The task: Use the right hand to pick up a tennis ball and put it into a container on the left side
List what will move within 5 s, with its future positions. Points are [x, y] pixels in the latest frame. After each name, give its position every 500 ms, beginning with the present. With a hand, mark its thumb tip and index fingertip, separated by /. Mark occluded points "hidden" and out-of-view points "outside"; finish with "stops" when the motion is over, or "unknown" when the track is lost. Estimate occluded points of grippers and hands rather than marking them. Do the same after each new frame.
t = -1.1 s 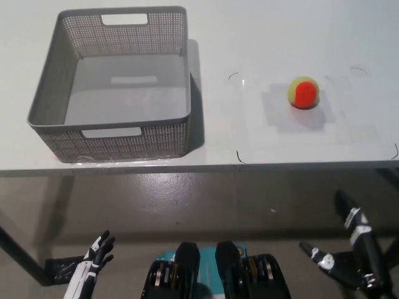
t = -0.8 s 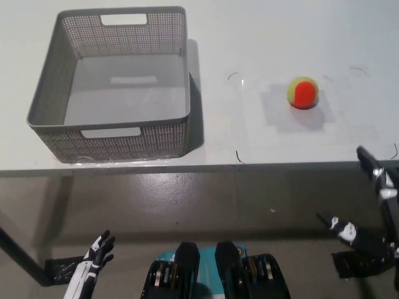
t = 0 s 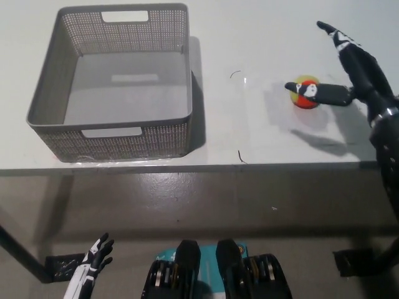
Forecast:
yellow and orange tennis ball: [305, 92] [306, 92] [305, 91] [305, 91] [305, 91] [305, 91] [305, 91] [304, 92] [304, 93] [303, 66] [274, 24]
left hand: [100, 240]/[107, 234] [100, 240]/[107, 235] [100, 240]/[107, 235] [100, 239]/[107, 234] [100, 239]/[107, 234] [100, 239]/[107, 234] [100, 239]/[108, 233] [101, 238]/[108, 232] [102, 236]/[110, 230] [104, 233]/[111, 227] [104, 232]/[112, 226]
right hand: [286, 85]/[318, 23] [282, 74]/[308, 26] [300, 85]/[327, 45] [291, 84]/[317, 46] [288, 98]/[313, 62] [289, 108]/[314, 73] [293, 110]/[313, 76] [300, 111]/[311, 77] [303, 109]/[311, 78] [297, 82]/[314, 53] [266, 41]/[288, 18]

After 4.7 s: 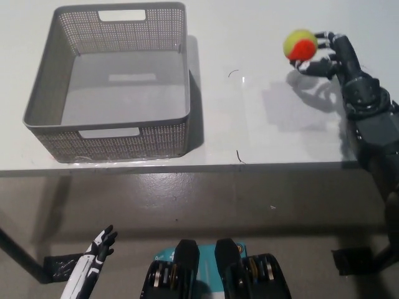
yellow and orange tennis ball: [300, 46] [251, 5] [169, 21] [142, 40] [115, 78] [90, 92] [79, 94] [76, 96] stops
left hand: [104, 232]/[112, 226] [104, 232]/[112, 226] [106, 232]/[114, 226] [111, 230]/[119, 224] [116, 228]/[124, 223] [119, 229]/[127, 224] [121, 233]/[129, 228] [120, 243]/[128, 238] [117, 246]/[125, 242] [114, 245]/[121, 240] [110, 242]/[118, 237]
right hand: [292, 62]/[314, 35] [243, 23]/[265, 2] [164, 41]/[182, 7] [136, 58]/[152, 16] [121, 71]/[140, 20] [130, 25]/[163, 5] [188, 27]/[233, 0] [260, 100]/[307, 44] [289, 194]/[331, 134] [295, 269]/[330, 218] [292, 283]/[324, 240]

